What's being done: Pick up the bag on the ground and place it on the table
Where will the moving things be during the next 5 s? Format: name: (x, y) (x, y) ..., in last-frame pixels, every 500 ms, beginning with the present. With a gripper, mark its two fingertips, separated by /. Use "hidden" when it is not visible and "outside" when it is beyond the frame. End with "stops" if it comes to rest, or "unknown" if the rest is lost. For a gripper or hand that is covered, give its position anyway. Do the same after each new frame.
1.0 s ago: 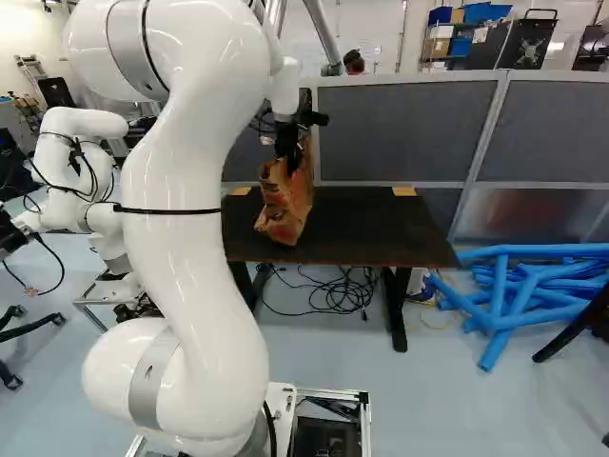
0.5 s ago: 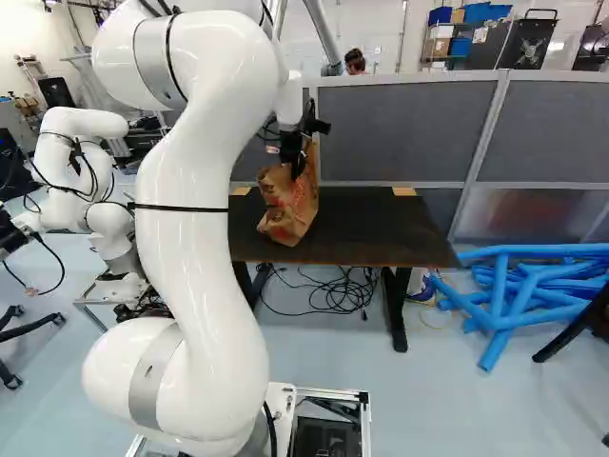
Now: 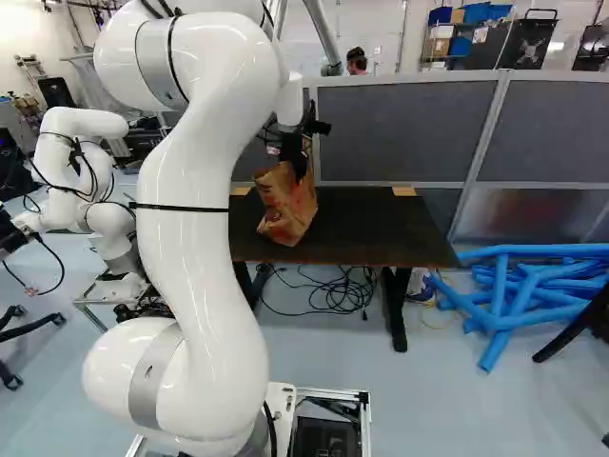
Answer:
brown paper bag: (287, 201) (285, 201) (283, 199) (282, 197) (280, 195) (280, 195) (280, 195) (281, 193) (284, 189) (287, 185) (290, 180)
black gripper with orange fingertips: (289, 180)/(301, 183) (281, 176)/(309, 183) (277, 170)/(312, 180) (275, 163)/(310, 173) (274, 155)/(307, 166) (272, 145)/(307, 155) stops

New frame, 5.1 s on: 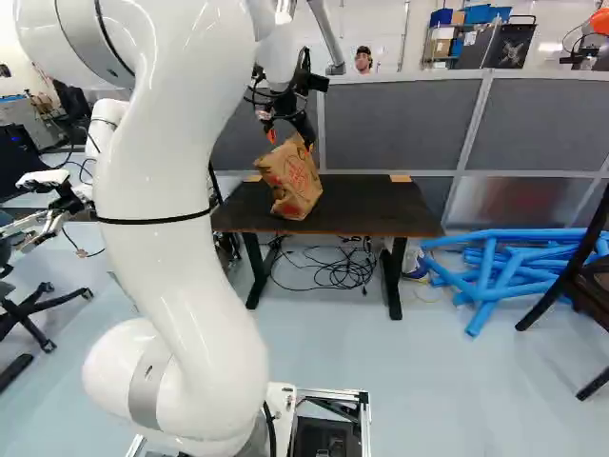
black gripper with orange fingertips: (272, 142)/(308, 152) (272, 142)/(308, 152) (273, 144)/(309, 154) (274, 146)/(310, 156) (274, 150)/(312, 160) (273, 157)/(315, 167) (271, 167)/(316, 176) (272, 180)/(316, 187) (269, 192)/(314, 199) (264, 202)/(310, 209) (260, 209)/(309, 217)

